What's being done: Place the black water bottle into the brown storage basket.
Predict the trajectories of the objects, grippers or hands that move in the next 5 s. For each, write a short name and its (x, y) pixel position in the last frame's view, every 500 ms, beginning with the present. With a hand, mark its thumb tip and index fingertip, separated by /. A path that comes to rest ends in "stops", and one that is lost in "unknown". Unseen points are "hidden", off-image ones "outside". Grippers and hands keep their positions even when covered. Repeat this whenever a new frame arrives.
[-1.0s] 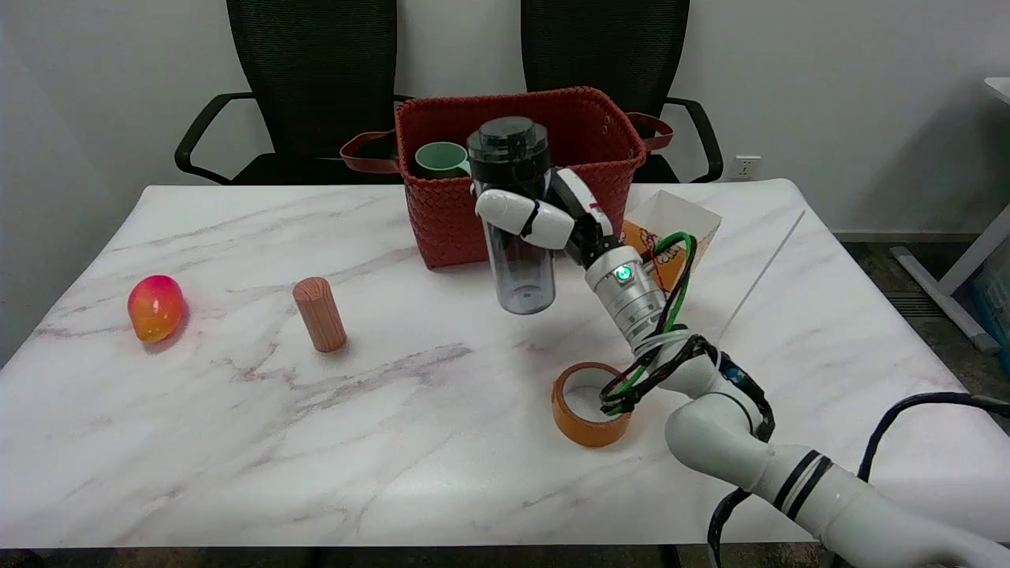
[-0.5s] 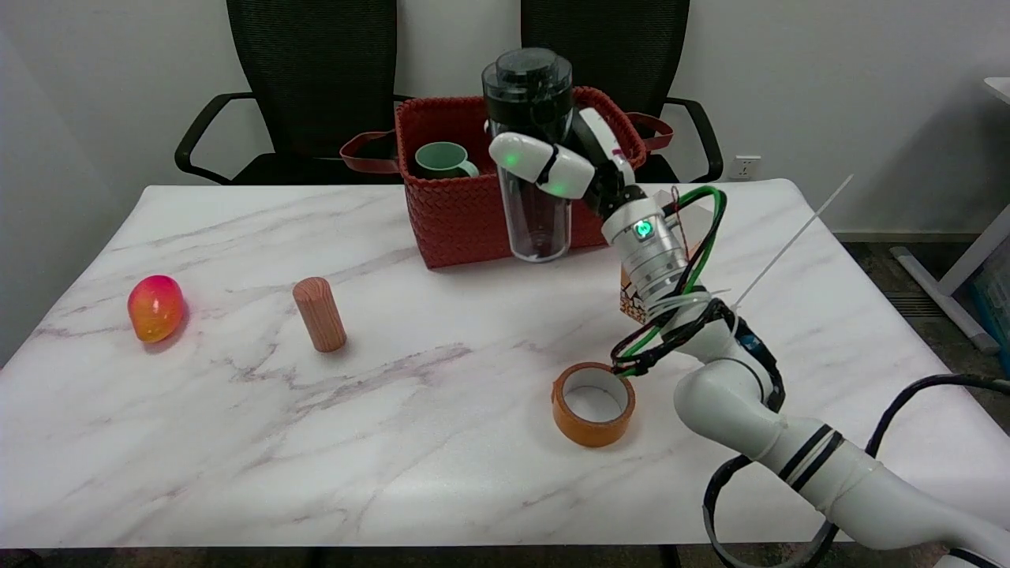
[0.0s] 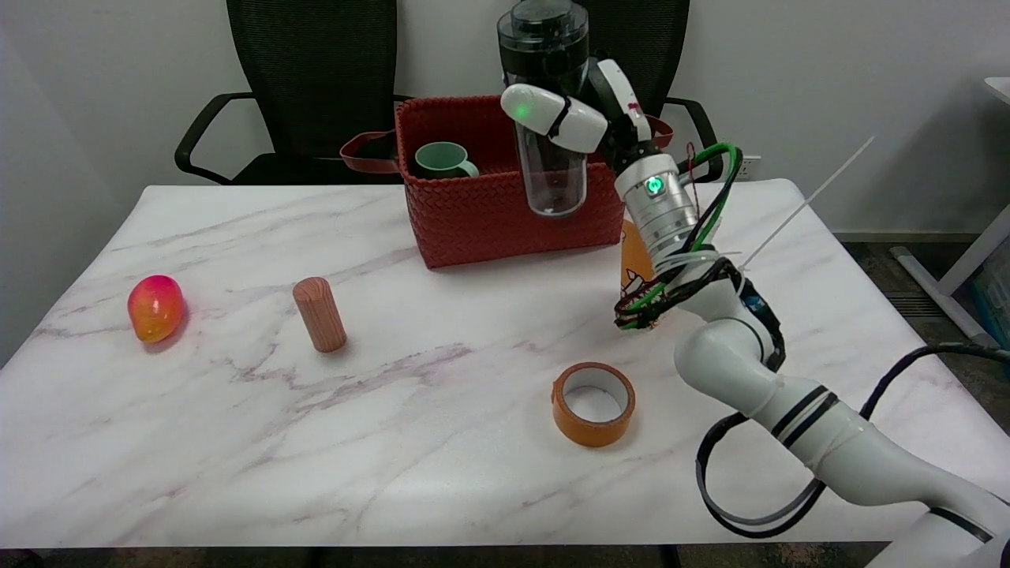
clear water bottle with black lid: (549, 106) (560, 74) (544, 61) (520, 61) (494, 72) (480, 90) (481, 103) (489, 113) (490, 123) (491, 132) (494, 141)
white five-fingered robot hand: (507, 101)/(510, 69) (516, 65)/(522, 35) (496, 53)/(507, 26) (466, 61)/(482, 31) (434, 82)/(457, 50) (418, 108)/(445, 72) (422, 122)/(449, 84) (433, 131)/(460, 93) (434, 141)/(461, 101) (439, 141)/(465, 93) (444, 137)/(471, 82)

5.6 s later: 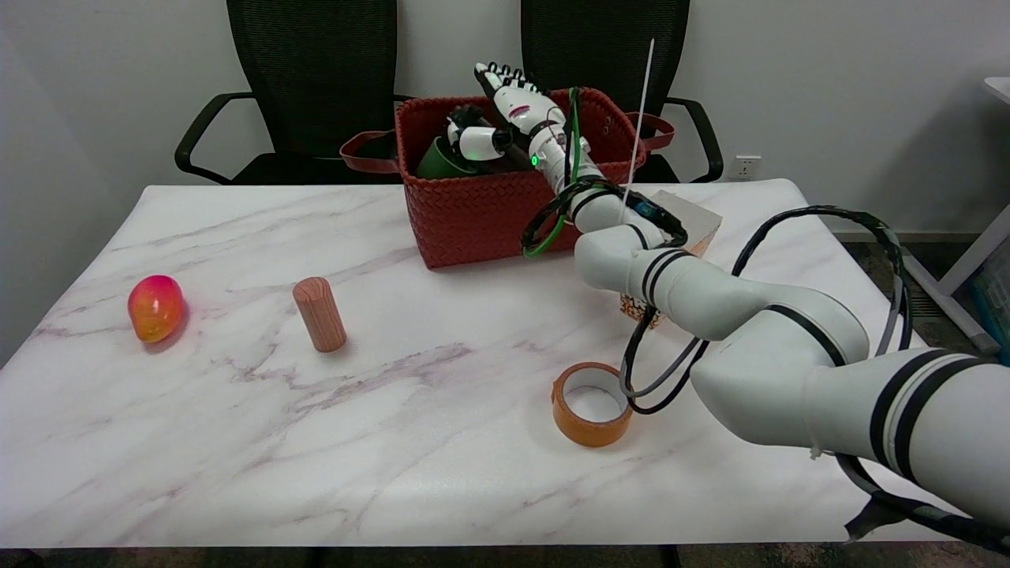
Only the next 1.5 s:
white five-fingered robot hand: (451, 133)/(478, 68) (474, 95)/(520, 33) (554, 48)/(619, 0) (622, 35)/(694, 0)

